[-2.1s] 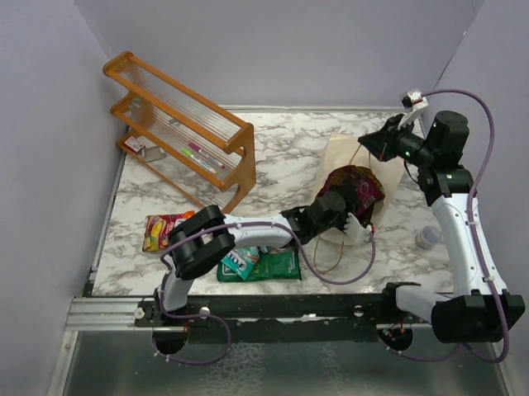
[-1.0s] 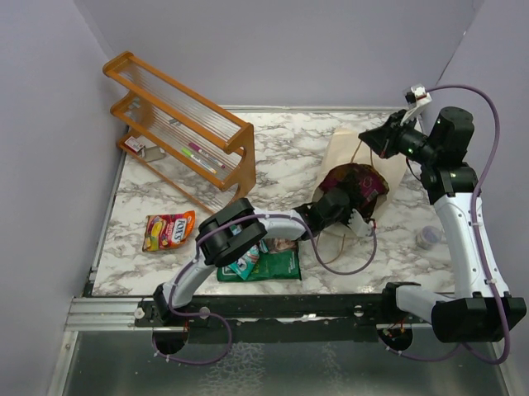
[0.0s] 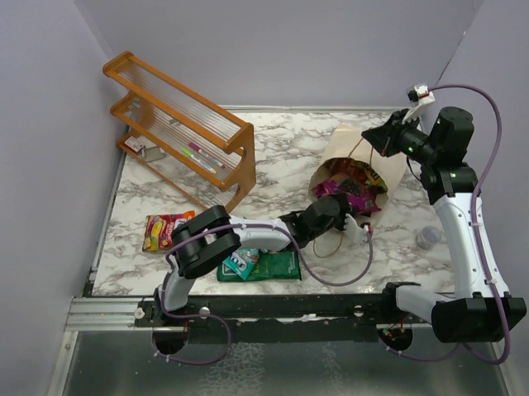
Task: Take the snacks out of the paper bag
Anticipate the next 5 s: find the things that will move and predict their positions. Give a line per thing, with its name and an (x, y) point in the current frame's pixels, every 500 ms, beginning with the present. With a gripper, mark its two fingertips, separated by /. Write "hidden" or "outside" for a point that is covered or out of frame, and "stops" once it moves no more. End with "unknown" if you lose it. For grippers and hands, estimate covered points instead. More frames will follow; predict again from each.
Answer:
purple snack bag: (347, 196) (346, 200) (337, 199) (281, 200) (255, 220) (240, 238) (249, 238) (251, 236) stops
robot's left gripper: (345, 194)/(345, 195) (342, 196)/(342, 197) (325, 192)/(325, 193) (265, 198)/(265, 198) (227, 227)/(228, 227) (251, 233)/(251, 233) (265, 231)/(272, 233) (263, 220)/(289, 229) (334, 205)/(347, 236) (344, 200)/(344, 216) (351, 195)/(349, 209)
robot's right gripper: (364, 132)/(364, 132) (380, 126)/(381, 126) (383, 127)/(384, 127) (379, 130)/(380, 130) (376, 131)/(376, 131) (372, 132)/(372, 132) (369, 135)/(369, 135) (367, 136)/(368, 136) (361, 137)/(362, 137) stops

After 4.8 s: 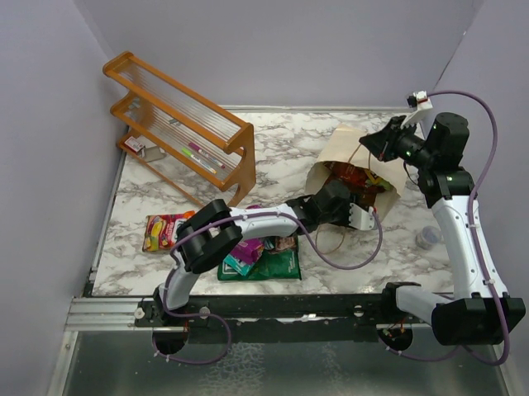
brown potato chip bag: (348, 191) (349, 188) (351, 185) (351, 179) (348, 174) (346, 169) (299, 159) (281, 160) (273, 167) (275, 176) (278, 178)
robot's left gripper: (349, 196)/(348, 211) (350, 194)/(348, 203) (346, 191)/(346, 191) (351, 178)/(351, 179) (350, 161)/(350, 161) (334, 133)/(334, 134) (284, 129)/(285, 129) (273, 137)/(274, 137) (266, 146)/(266, 146) (276, 158)/(276, 158) (264, 156)/(277, 157)
robot's right gripper: (361, 138)/(362, 138) (361, 138)/(361, 138) (361, 138)/(361, 138) (376, 123)/(377, 123) (379, 125)/(379, 125) (377, 130)/(377, 130) (377, 131)/(377, 131) (377, 131)/(377, 131) (376, 131)/(377, 131) (375, 132)/(375, 132) (370, 133)/(371, 133)

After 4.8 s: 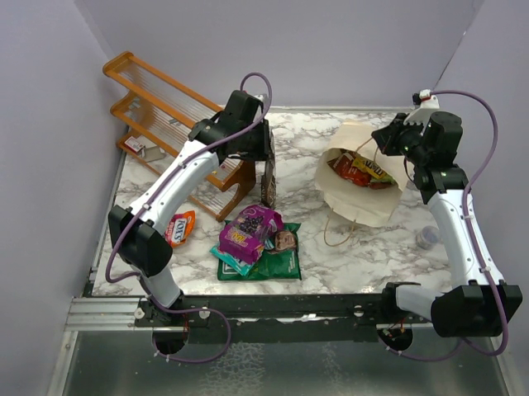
cream paper bag: (361, 176) (360, 177) (363, 176) (364, 175) (364, 175) (364, 175) (365, 175) (365, 174) (365, 178) (367, 182) (370, 182)
brown potato chip bag: (269, 172) (293, 187) stops
red chip bag: (361, 170) (358, 174) (359, 171) (360, 170) (360, 169) (361, 168) (362, 168) (361, 169) (359, 172) (360, 178) (365, 182)
robot's left gripper: (269, 158)/(274, 158) (268, 151)/(287, 153) (318, 177)/(334, 193) (364, 202)/(367, 219) (372, 195)/(374, 210) (374, 184)/(377, 195) (380, 183)/(382, 192) (377, 185)/(378, 187) (371, 182)/(371, 182) (372, 182)/(372, 182) (375, 164)/(375, 164)
robot's right gripper: (374, 132)/(374, 132) (367, 134)/(367, 134) (370, 128)/(371, 128) (372, 127)/(372, 127) (371, 128)/(372, 128) (371, 127)/(371, 127) (370, 128)/(371, 128) (370, 129)/(370, 129) (370, 129)/(371, 129) (378, 127)/(378, 127) (385, 126)/(386, 126)

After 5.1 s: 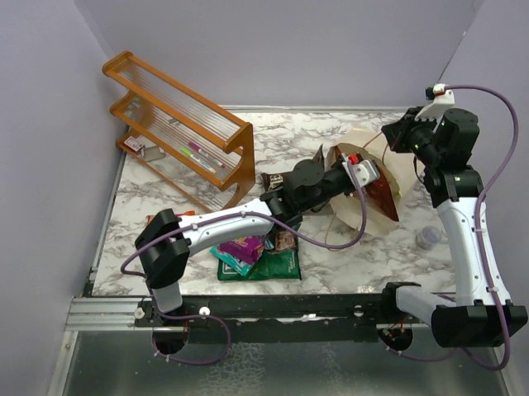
red chip bag: (366, 182) (339, 189) (315, 188) (294, 190) (281, 197) (272, 203) (272, 201) stops
robot's left gripper: (376, 163)/(376, 163) (360, 170)/(360, 171) (325, 172)/(325, 172) (304, 161)/(304, 161) (290, 193)/(290, 193) (294, 199)/(305, 214) (347, 197)/(360, 219) (364, 195)/(369, 202) (363, 194)/(365, 197) (365, 173)/(371, 180) (366, 172)/(377, 185)
robot's right gripper: (385, 126)/(385, 126) (383, 128)/(384, 128) (380, 130)/(381, 130) (379, 132)/(379, 132) (378, 132)/(379, 132) (377, 133)/(378, 133) (375, 133)/(376, 133) (372, 134)/(372, 134) stops

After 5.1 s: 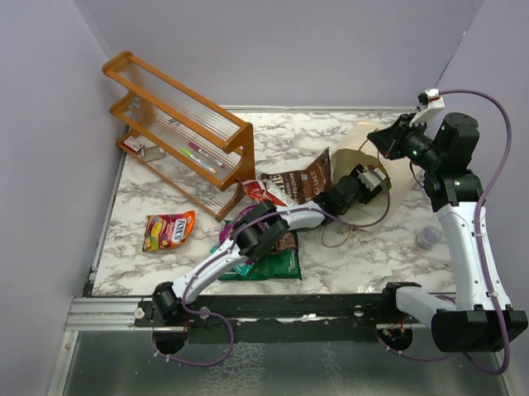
small yellow snack packet: hidden hidden (374, 173) (374, 172) (375, 172) (375, 171) (368, 171) (360, 180) (349, 196) hidden hidden
robot's left gripper: (364, 172)/(375, 183) (367, 175)/(367, 176) (365, 178)/(368, 180) (361, 170)/(368, 171) (361, 174)/(371, 174) (368, 175)/(369, 175) (363, 164)/(364, 164) (348, 186)/(349, 187) (324, 199)/(325, 200) (290, 183)/(291, 183) (272, 183)/(273, 183)
robot's right gripper: (369, 134)/(370, 134) (369, 134)/(370, 134) (368, 134)/(369, 134) (366, 135)/(367, 135) (366, 135)/(367, 135) (367, 135)/(368, 134) (373, 134)/(374, 134) (380, 132)/(381, 132) (379, 134)/(380, 134) (369, 137)/(370, 137) (366, 135)/(366, 135)

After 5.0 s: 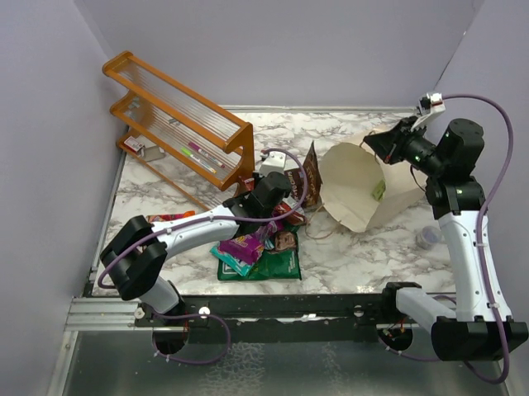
cream paper bag: (369, 181) (360, 167) (336, 177) (344, 176) (348, 163) (352, 151) (355, 139) (357, 154) (358, 170) (358, 178) (355, 181)
brown potato chip bag: (292, 182) (294, 184) (293, 188) (291, 187) (295, 185) (300, 183) (304, 181) (300, 182) (296, 184) stops
small green snack packet: (379, 190) (355, 196) (334, 188) (342, 200) (347, 183) (352, 166) (357, 149) (361, 159) (365, 170) (369, 178) (373, 185)
robot's left gripper: (272, 183)/(273, 183) (272, 190)/(273, 190) (267, 190)/(279, 191) (257, 187)/(284, 192) (257, 183)/(284, 190) (260, 186)/(289, 196) (263, 186)/(291, 197) (294, 192)/(317, 212) (338, 212)/(348, 222) (357, 209)/(362, 212) (360, 193)/(366, 195)
robot's right gripper: (365, 137)/(366, 137) (365, 91)/(365, 91) (347, 149)/(347, 149) (365, 134)/(366, 133) (385, 81)/(386, 81) (372, 72)/(372, 71) (350, 109)/(350, 108) (349, 161)/(349, 160) (355, 156)/(355, 156) stops

